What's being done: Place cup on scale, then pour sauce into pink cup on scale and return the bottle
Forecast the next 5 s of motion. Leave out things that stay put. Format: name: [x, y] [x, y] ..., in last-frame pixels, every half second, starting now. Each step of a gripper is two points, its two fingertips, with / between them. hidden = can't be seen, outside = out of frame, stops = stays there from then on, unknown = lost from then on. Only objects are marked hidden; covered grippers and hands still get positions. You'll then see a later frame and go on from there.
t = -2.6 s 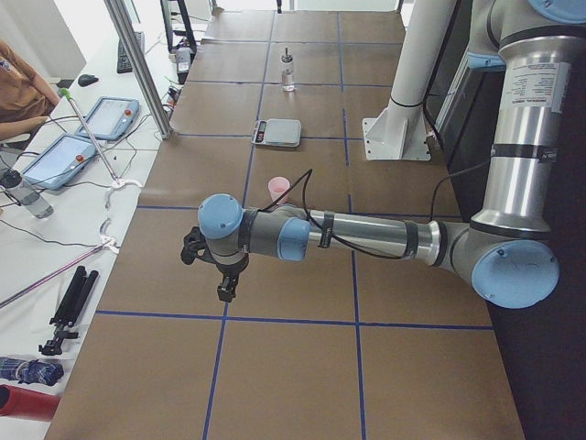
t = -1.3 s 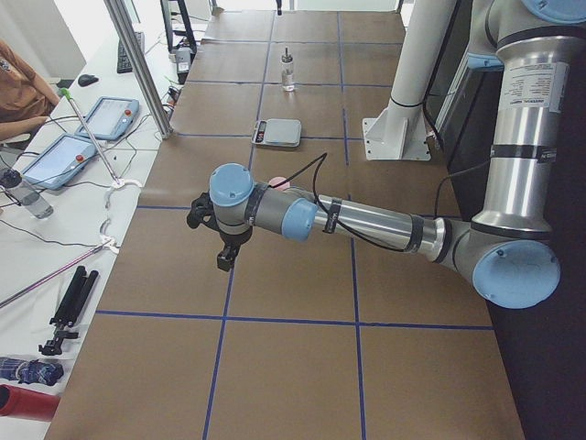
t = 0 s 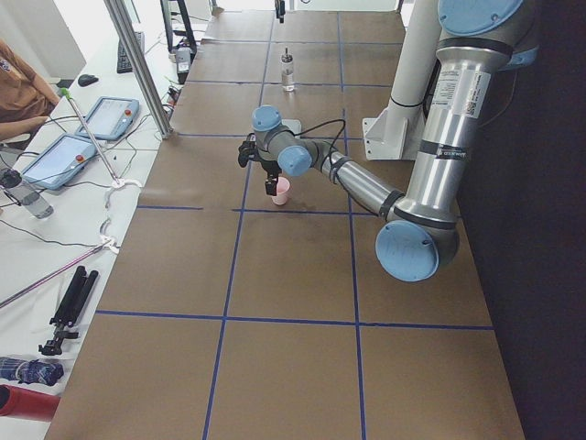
pink cup: [279, 191] [279, 191] [279, 191] [279, 191] [277, 176] [277, 142] [278, 126] stops
robot's left gripper: [275, 195]/[280, 174] [276, 200]/[280, 181] [274, 205]/[278, 188] [277, 201]/[278, 194] [279, 186]/[280, 185] [278, 141]/[278, 141] [282, 121]/[282, 121] [280, 125]/[280, 124] [282, 124]/[282, 124] [282, 124]/[282, 123] [283, 126]/[283, 118]

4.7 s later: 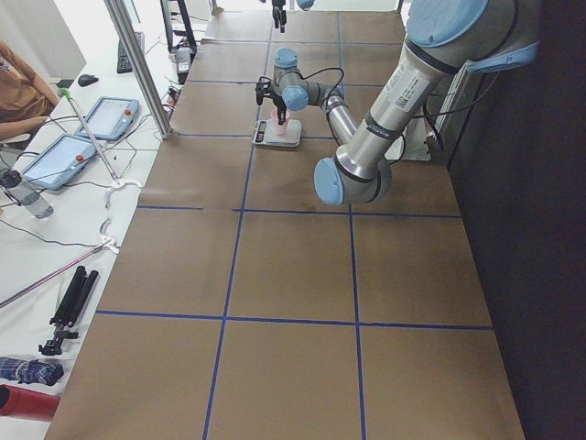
robot's left gripper: [282, 124]/[282, 123] [283, 121]/[283, 113] [282, 107]/[282, 98] [279, 106]/[279, 96] [278, 107]/[278, 97] [277, 109]/[278, 99] [276, 111]/[276, 101] [275, 112]/[276, 102] stops
robot's right gripper: [285, 33]/[280, 29] [284, 33]/[279, 29] [283, 35]/[277, 31] [290, 46]/[284, 42] [303, 58]/[296, 55] [311, 79]/[304, 72] [308, 78]/[304, 69] [302, 74]/[300, 64] [300, 75]/[298, 66] [297, 75]/[295, 65] [292, 76]/[292, 66]

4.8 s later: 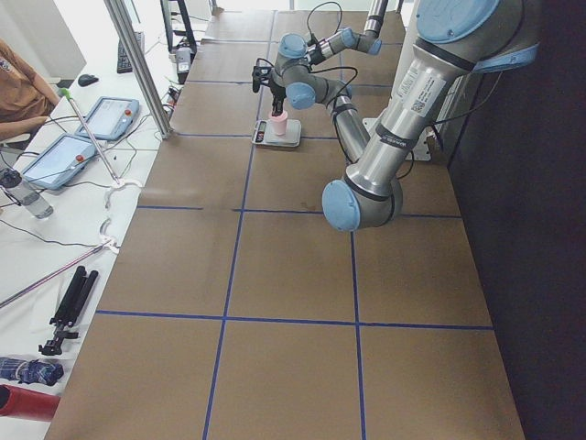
robot's left gripper: [275, 116]/[276, 106] [275, 116]/[276, 106] [275, 116]/[276, 107] [276, 119]/[276, 109] [275, 119]/[276, 109] [275, 119]/[276, 110] [275, 119]/[276, 109] [274, 117]/[274, 108] [265, 122]/[266, 113] [258, 129]/[259, 120] [253, 138]/[256, 129]
robot's right gripper: [294, 75]/[293, 65] [291, 77]/[290, 67] [288, 79]/[288, 69] [286, 79]/[286, 69] [284, 79]/[284, 69] [283, 79]/[283, 70] [280, 75]/[279, 67] [273, 73]/[272, 63] [269, 83]/[266, 70] stops

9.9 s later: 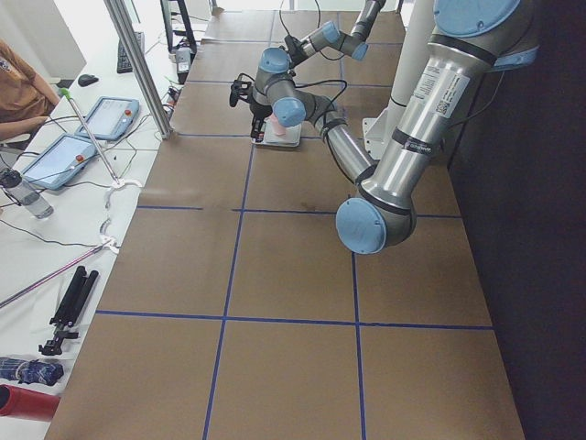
robot's right gripper: [274, 77]/[270, 66] [273, 73]/[271, 63] [271, 72]/[271, 64] [269, 72]/[269, 65] [270, 71]/[270, 64] [272, 73]/[272, 65] [275, 74]/[275, 67] [280, 73]/[280, 65] [283, 74]/[282, 67] [284, 76]/[283, 68] [287, 77]/[285, 67]

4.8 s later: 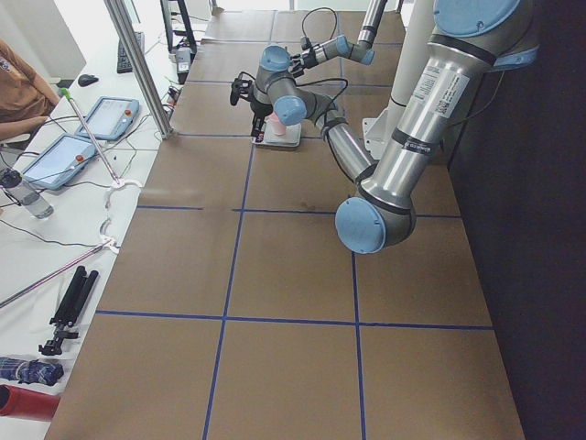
robot's left gripper: [255, 136]/[257, 126] [255, 136]/[257, 126] [255, 136]/[257, 126] [255, 135]/[258, 125] [256, 136]/[258, 125] [256, 138]/[258, 127] [255, 139]/[258, 128] [240, 147]/[244, 137] [213, 196]/[220, 186] [189, 263]/[199, 250] [199, 285]/[209, 263]
robot's right gripper: [286, 77]/[285, 67] [288, 78]/[287, 67] [293, 77]/[291, 67] [301, 78]/[298, 68] [309, 76]/[305, 67] [312, 71]/[308, 62] [299, 60]/[296, 52] [274, 44]/[272, 35] [270, 30]/[267, 20] [280, 21]/[277, 14] [284, 21]/[282, 15]

